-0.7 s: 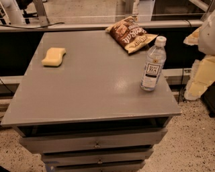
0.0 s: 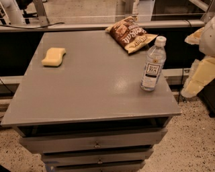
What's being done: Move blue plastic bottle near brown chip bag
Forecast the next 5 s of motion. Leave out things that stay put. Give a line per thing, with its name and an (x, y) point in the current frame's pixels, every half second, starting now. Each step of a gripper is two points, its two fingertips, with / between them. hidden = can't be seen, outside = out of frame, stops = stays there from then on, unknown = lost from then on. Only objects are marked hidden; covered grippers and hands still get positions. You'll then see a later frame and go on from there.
clear plastic bottle with white cap: (154, 65) (154, 65) (154, 65) (154, 65) (153, 65) (150, 66) (149, 63) (150, 60) (149, 61) (146, 55) (142, 44)
robot gripper: (185, 94)/(186, 40) (177, 93)/(186, 46) (170, 91)/(182, 52) (159, 90)/(173, 56) (148, 88)/(163, 58) (140, 82)/(154, 61) (140, 76)/(152, 59) (141, 72)/(152, 56) (141, 73)/(152, 57) (138, 66)/(148, 51) (134, 54)/(144, 41)

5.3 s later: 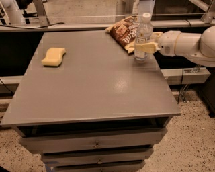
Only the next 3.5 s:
robot gripper: (135, 47)/(145, 36) (136, 44)/(146, 34) (136, 43)/(146, 34) (136, 43)/(146, 34) (136, 43)/(146, 34) (137, 52)/(150, 38) (141, 60)/(160, 42) (146, 65)/(169, 44)

